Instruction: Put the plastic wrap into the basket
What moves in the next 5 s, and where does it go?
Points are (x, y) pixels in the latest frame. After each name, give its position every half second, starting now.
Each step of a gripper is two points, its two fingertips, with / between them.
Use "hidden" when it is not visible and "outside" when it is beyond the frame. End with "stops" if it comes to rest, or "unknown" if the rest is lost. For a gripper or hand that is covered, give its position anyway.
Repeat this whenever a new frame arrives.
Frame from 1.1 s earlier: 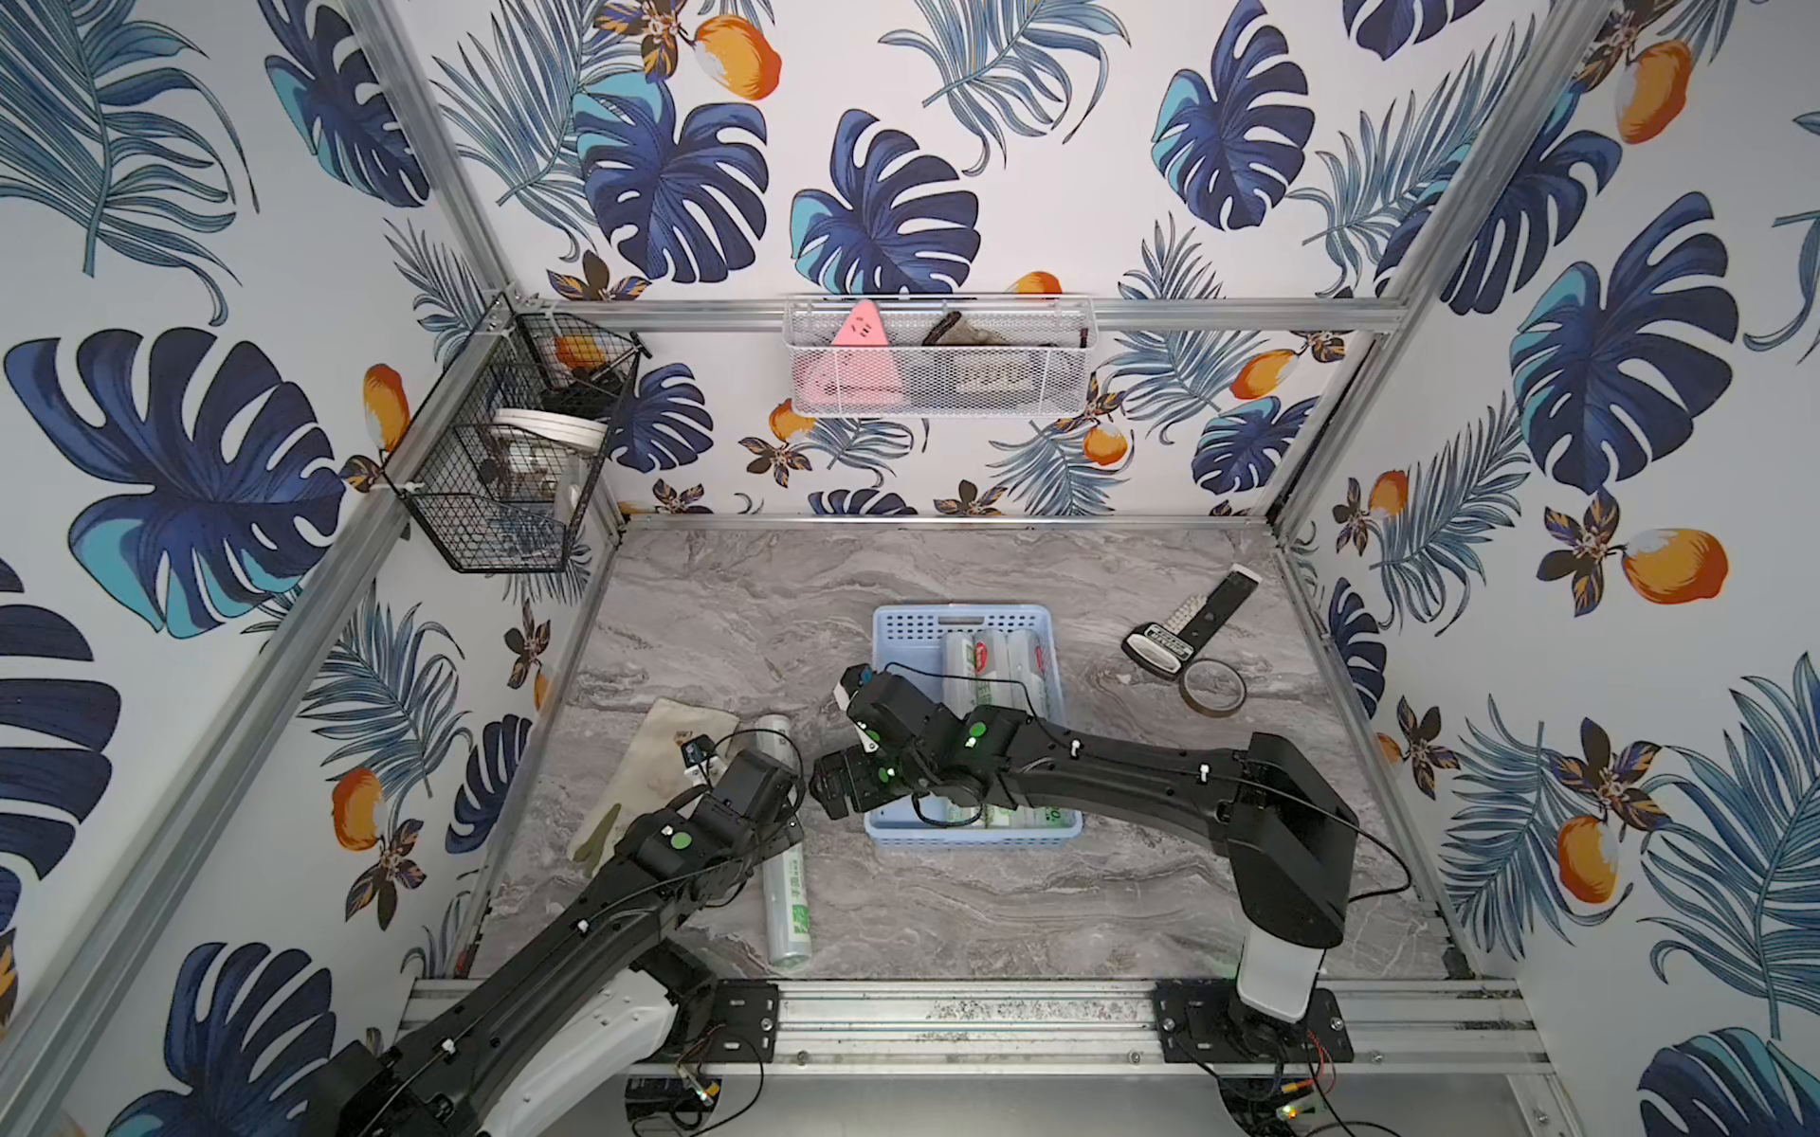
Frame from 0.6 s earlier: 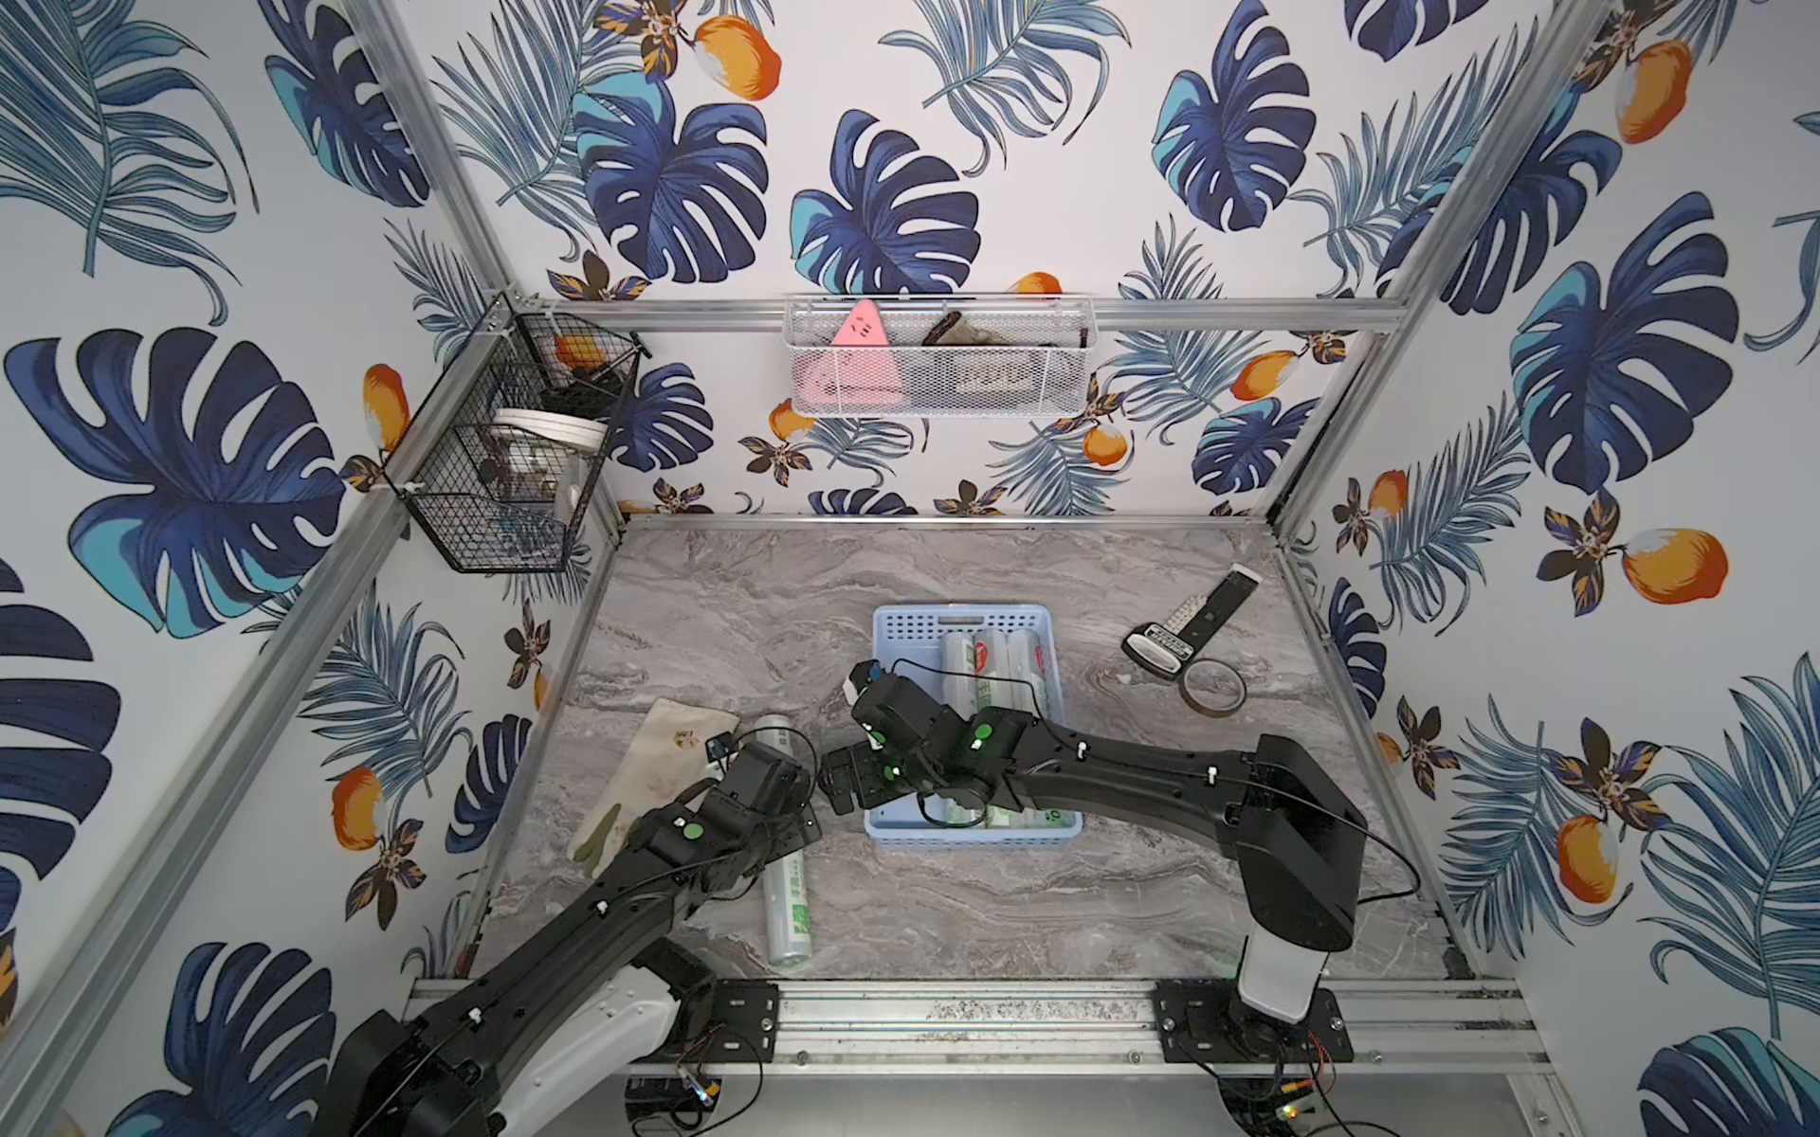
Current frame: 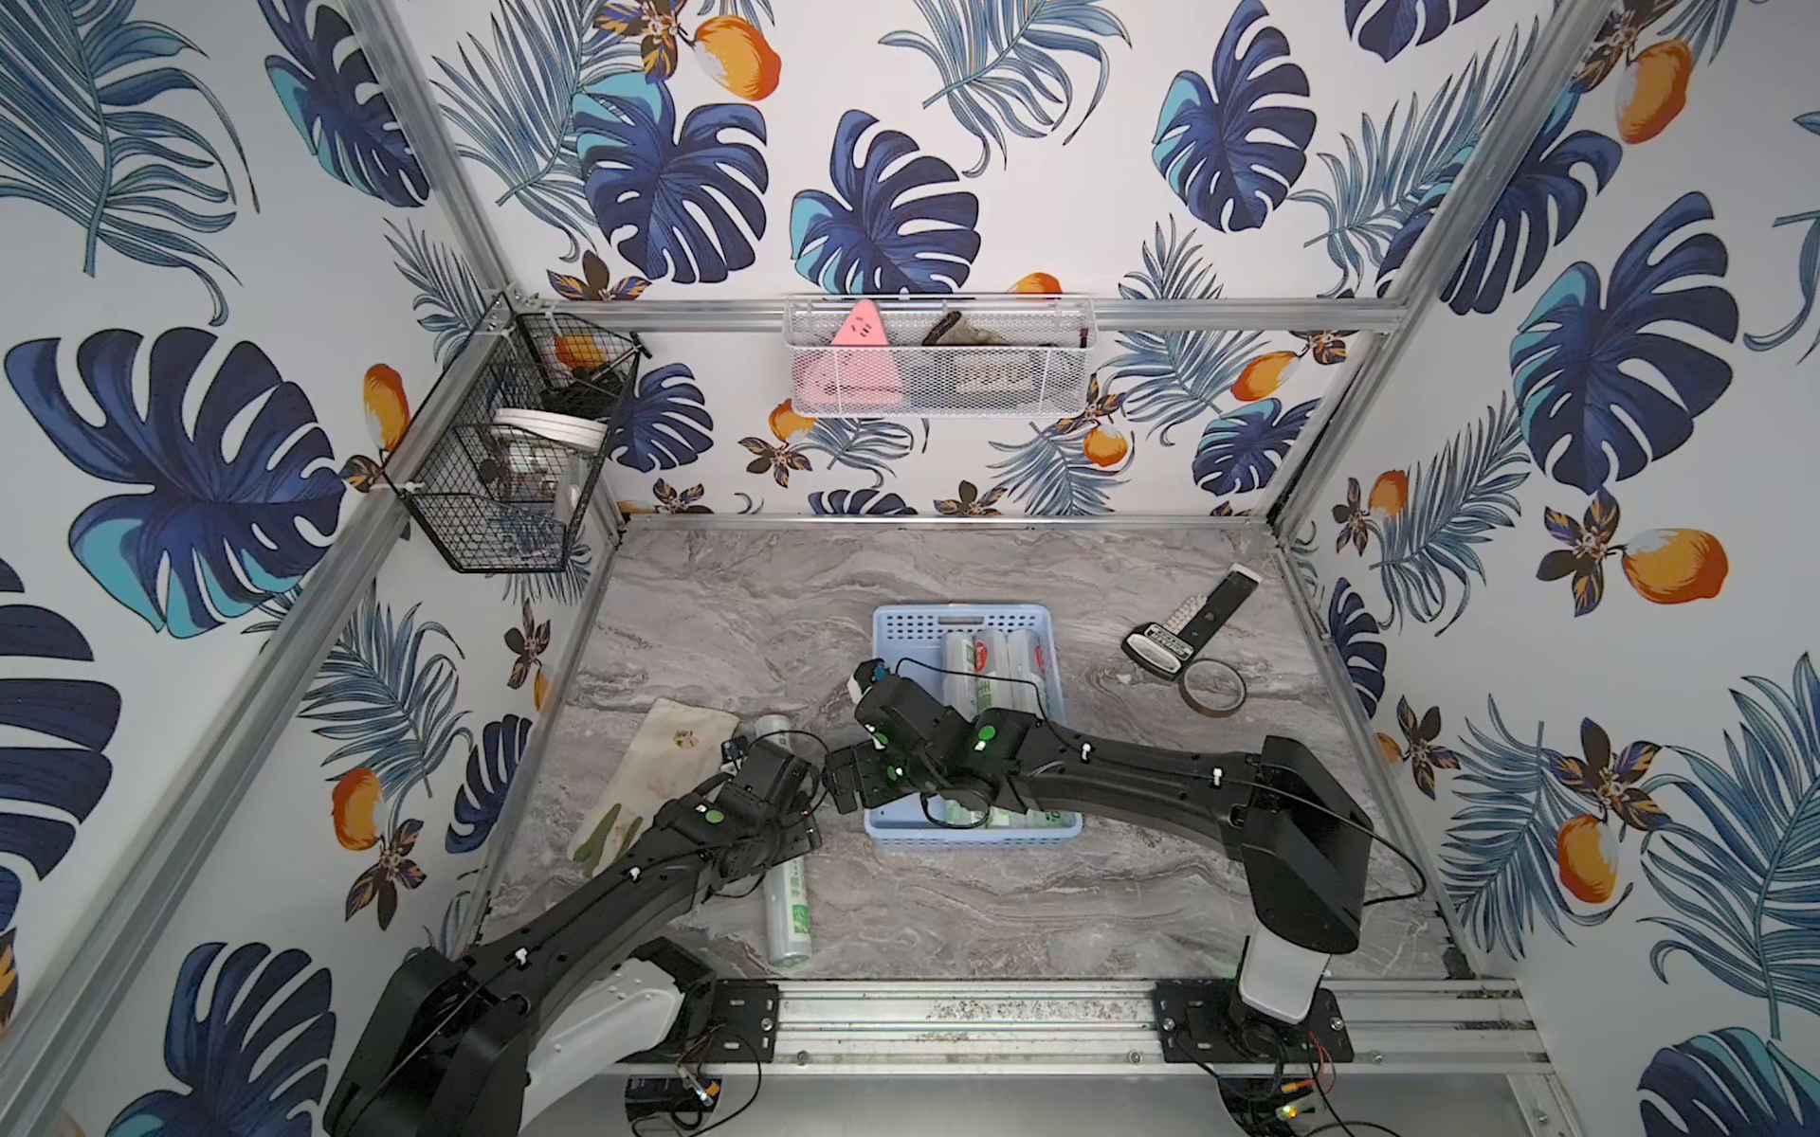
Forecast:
white and green plastic wrap roll: (779, 836) (779, 836) (782, 833) (796, 793) (845, 750) (907, 721) (946, 708) (938, 710) (925, 721) stops
robot's left gripper: (753, 845)/(807, 825) (760, 838)/(807, 822) (762, 834)/(800, 822) (768, 787)/(806, 774) (818, 743)/(855, 733) (906, 713)/(942, 709) (937, 700)/(972, 696) (931, 701)/(966, 698) (906, 710)/(942, 706) stops
robot's right gripper: (824, 779)/(889, 757) (827, 779)/(892, 757) (832, 775)/(898, 753) (852, 750)/(920, 732) (891, 720)/(960, 711) (956, 700)/(1022, 705) (980, 705)/(1043, 716) (975, 713)/(1039, 724) (965, 718)/(1028, 729) stops

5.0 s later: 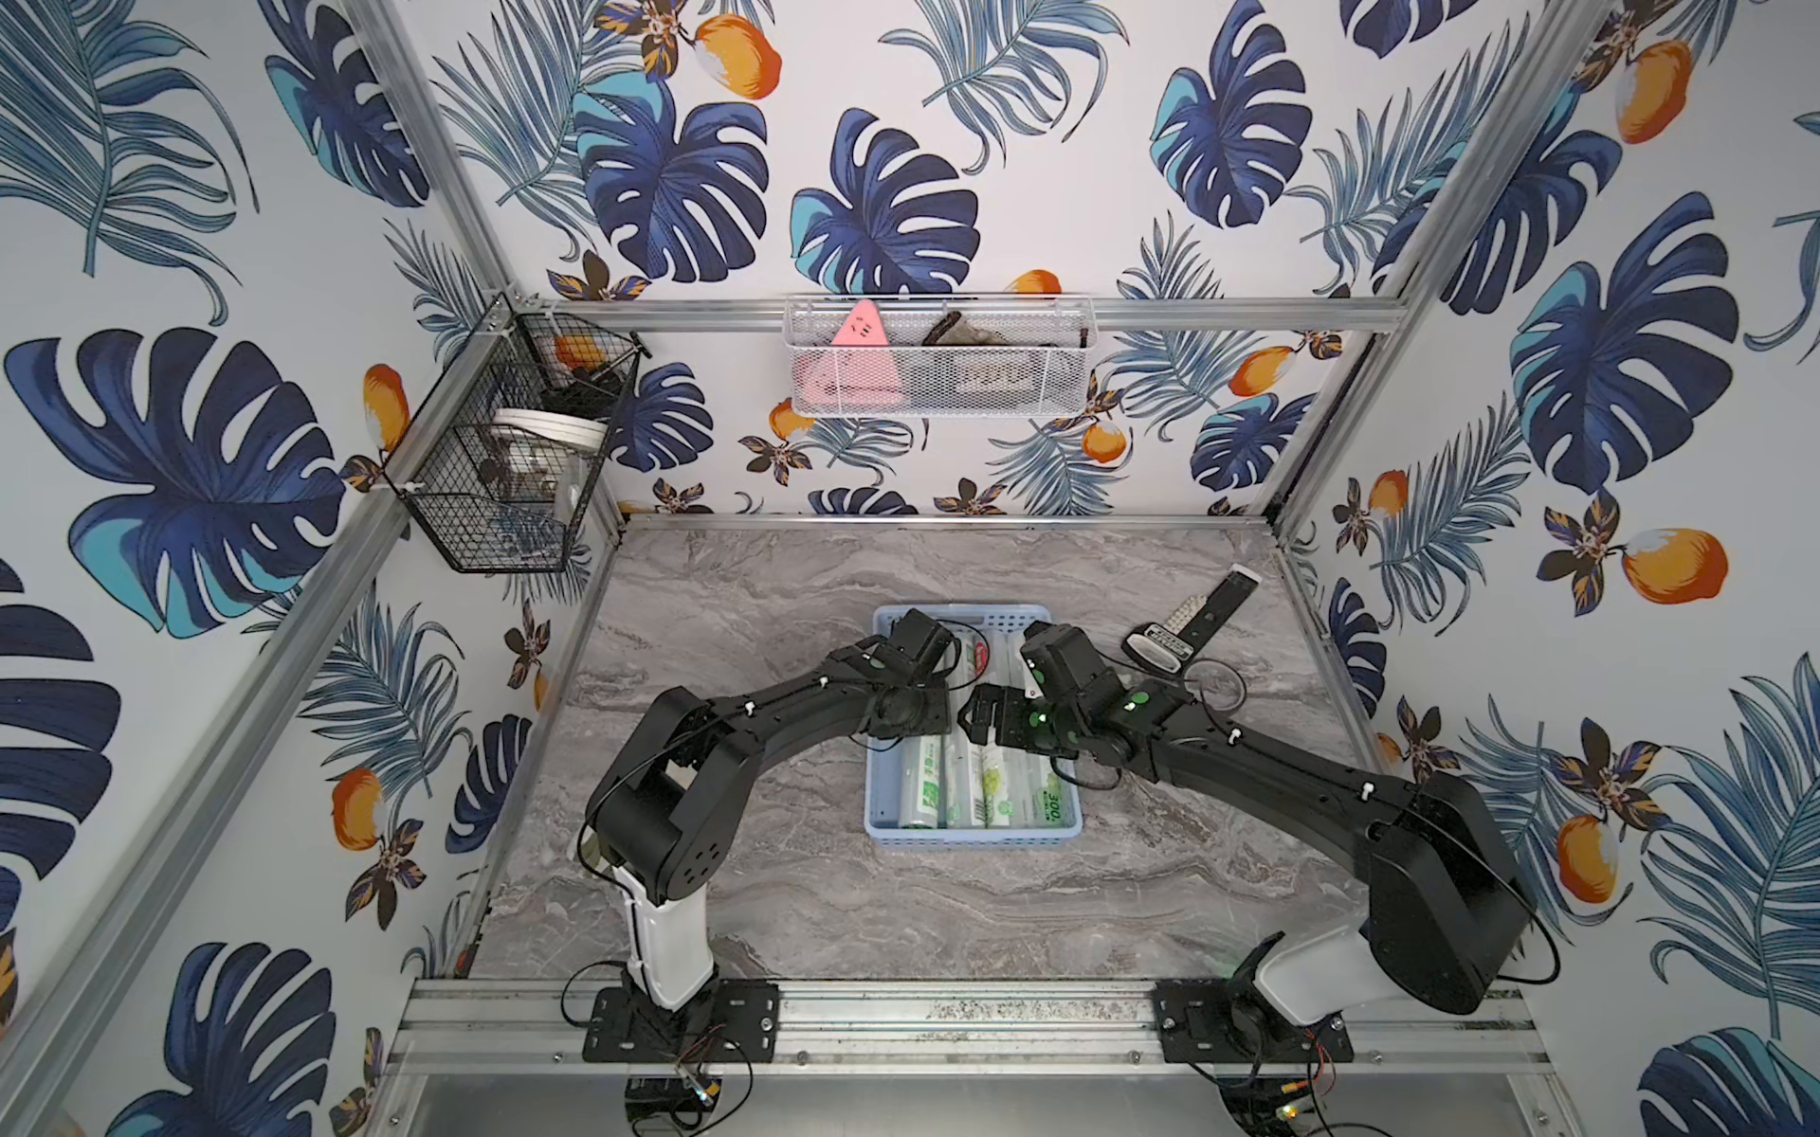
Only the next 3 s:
robot's left gripper: (909, 718)/(944, 715) (906, 725)/(941, 721) (904, 720)/(946, 714) (854, 685)/(912, 680) (688, 702)/(761, 690) (698, 701)/(768, 697) (707, 684)/(775, 679)
robot's right gripper: (960, 717)/(1022, 729) (961, 718)/(1024, 730) (965, 710)/(1029, 722) (1090, 661)/(1167, 674) (1163, 699)/(1237, 709) (1133, 708)/(1201, 710) (1149, 674)/(1216, 683)

